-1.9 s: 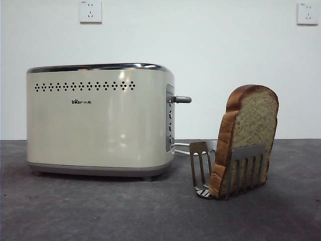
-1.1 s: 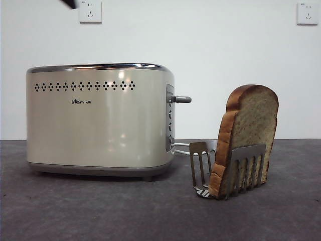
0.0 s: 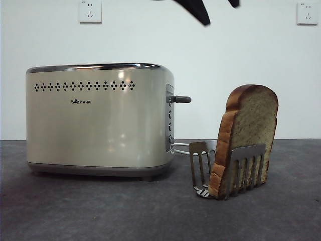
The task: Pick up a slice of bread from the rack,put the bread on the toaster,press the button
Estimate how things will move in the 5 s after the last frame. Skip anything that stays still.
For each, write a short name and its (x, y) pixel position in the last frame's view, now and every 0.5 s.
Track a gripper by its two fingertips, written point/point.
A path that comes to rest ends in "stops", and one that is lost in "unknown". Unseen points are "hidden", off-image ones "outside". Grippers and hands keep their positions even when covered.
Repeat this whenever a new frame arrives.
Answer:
slice of bread: (244, 141) (244, 141) (244, 141) (245, 141) (237, 108) (210, 6) (119, 0) (98, 0) (92, 15) (92, 26) (92, 29)
left gripper: (207, 24)/(236, 7) (225, 57)/(283, 32) (234, 82)/(280, 74) (243, 98)/(271, 100) (249, 97)/(260, 101) outside outside outside outside outside outside

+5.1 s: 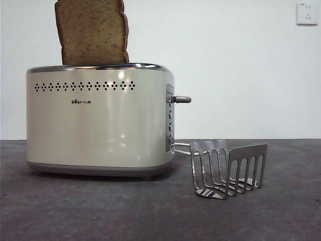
slice of bread: (92, 29) (94, 25) (98, 53) (100, 62) (99, 69) (89, 79) (89, 79) (89, 79) (89, 80) (89, 90) (89, 98)
grey toaster lever: (182, 99) (182, 99) (182, 99) (182, 99) (182, 100) (182, 100) (182, 100) (182, 100) (182, 101) (182, 111) (182, 118)
left gripper: outside outside (97, 20)/(94, 22) (101, 29)/(98, 32) outside outside outside outside outside outside outside
right gripper: outside outside outside outside outside outside (242, 17)/(243, 20) (192, 51)/(193, 54) (188, 86)/(189, 88) (180, 105)/(181, 107) (182, 112)/(184, 115)

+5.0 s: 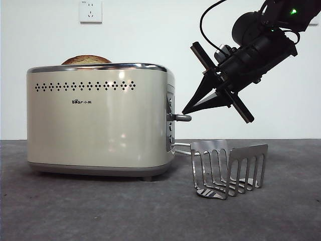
slice of bread: (89, 98) (89, 106) hidden hidden (89, 82) stops
grey toaster lever: (182, 117) (182, 131) (182, 131) (182, 124) (182, 103) stops
right gripper: (182, 112)/(184, 114) (182, 125)/(183, 127) (182, 126)/(183, 128) (185, 113)/(186, 115) (191, 72)/(193, 74) outside outside outside outside outside outside

